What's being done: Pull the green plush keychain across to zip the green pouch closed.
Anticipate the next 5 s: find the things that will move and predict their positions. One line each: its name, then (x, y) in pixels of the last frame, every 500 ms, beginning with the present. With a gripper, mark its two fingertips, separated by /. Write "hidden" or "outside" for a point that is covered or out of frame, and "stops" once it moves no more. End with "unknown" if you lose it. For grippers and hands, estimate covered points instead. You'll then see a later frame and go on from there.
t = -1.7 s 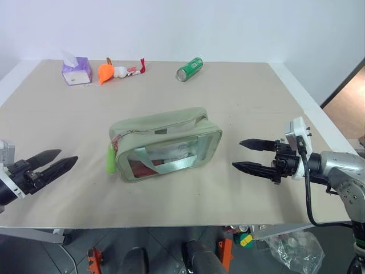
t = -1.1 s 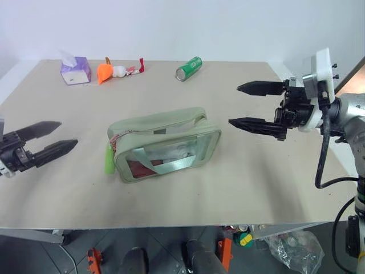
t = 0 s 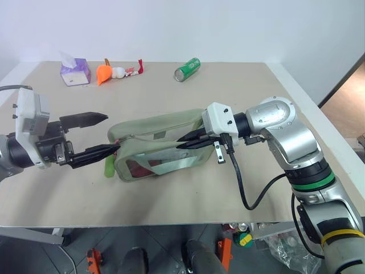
green zippered pouch: (163, 144) (172, 143) (181, 141) (183, 145) stops
green plush keychain: (110, 162) (117, 149) (124, 137) (124, 144) stops
left gripper: (108, 117)/(121, 146) (113, 114)/(126, 142) (117, 112)/(130, 139) (117, 111)/(131, 138) (115, 112)/(128, 137) (111, 113)/(124, 137) (116, 116)/(127, 140) (109, 125)/(122, 143) (117, 140)/(128, 157) (121, 150)/(126, 156) (122, 148)/(129, 156)
right gripper: (176, 141)/(176, 147) (183, 136)/(182, 143) (191, 131)/(188, 138) (201, 121)/(198, 133) (219, 104)/(216, 123) (240, 132)/(235, 147) (234, 145)/(227, 154) (232, 148)/(227, 153) stops

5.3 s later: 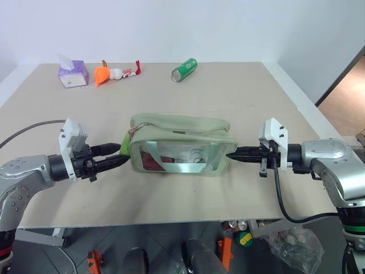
green plush keychain: (126, 146) (126, 146) (124, 147) (135, 105) (159, 119) (157, 119) (157, 119) (157, 122) (156, 120) (155, 118) (158, 118)
left gripper: (121, 146)/(131, 156) (122, 147)/(130, 156) (120, 147)/(126, 151) (128, 103)/(133, 110) (139, 107)/(147, 123) (122, 109)/(134, 129) (132, 138)/(144, 156) (139, 144)/(143, 147) (139, 143)/(143, 146) stops
right gripper: (232, 149)/(226, 155) (231, 149)/(225, 155) (230, 149)/(225, 155) (229, 148)/(224, 154) (228, 149)/(223, 154) (228, 149)/(222, 155) (228, 149)/(221, 155) (228, 150)/(222, 155) (229, 136)/(219, 153) (233, 84)/(222, 107) (189, 99)/(184, 128)

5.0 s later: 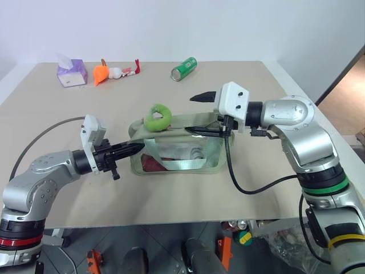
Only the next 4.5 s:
green plush keychain: (158, 118) (158, 118) (158, 118) (157, 114) (163, 111) (196, 105) (240, 123) (254, 151) hidden hidden
left gripper: (141, 143)/(145, 145) (142, 143)/(146, 145) (142, 143)/(146, 145) (142, 142)/(146, 145) (142, 142)/(146, 144) (143, 142)/(147, 144) (146, 142)/(150, 144) (147, 142)/(152, 144) (141, 140)/(148, 146) (133, 136)/(144, 149)
right gripper: (189, 99)/(184, 128) (171, 91)/(169, 123) (161, 100)/(160, 133) (156, 108)/(155, 123) (163, 110)/(161, 117) (197, 103)/(196, 110) (240, 117)/(239, 122) (242, 146)/(242, 152) (236, 142)/(233, 155) (247, 131)/(241, 149)

